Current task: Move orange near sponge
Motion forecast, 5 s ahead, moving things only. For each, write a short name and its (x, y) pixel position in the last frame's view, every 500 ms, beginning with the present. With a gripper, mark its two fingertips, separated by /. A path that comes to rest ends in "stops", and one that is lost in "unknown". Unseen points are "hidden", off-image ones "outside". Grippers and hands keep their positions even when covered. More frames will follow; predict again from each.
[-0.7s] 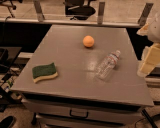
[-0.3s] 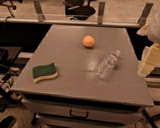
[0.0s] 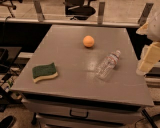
orange: (88, 41) (88, 41) (88, 41) (88, 41) (88, 41) (88, 41) (88, 41) (88, 41) (87, 42) (84, 43) (76, 49)
robot gripper: (140, 73)/(137, 32) (119, 59)/(121, 28) (106, 52)/(111, 26) (96, 50)/(104, 25) (90, 49)/(99, 26) (86, 50)/(95, 27) (83, 50)/(92, 29) (84, 49)/(91, 32) (84, 48)/(87, 39) (82, 49)/(85, 39) (76, 56)/(78, 44)

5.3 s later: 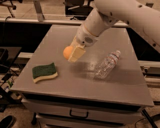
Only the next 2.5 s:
orange: (70, 53) (64, 58) (61, 62) (61, 63) (61, 64) (60, 65)
robot gripper: (71, 61)/(72, 48) (65, 66)/(66, 52) (63, 70)/(62, 56) (62, 71)/(62, 57) (63, 75)/(61, 54) (64, 78)/(61, 50)

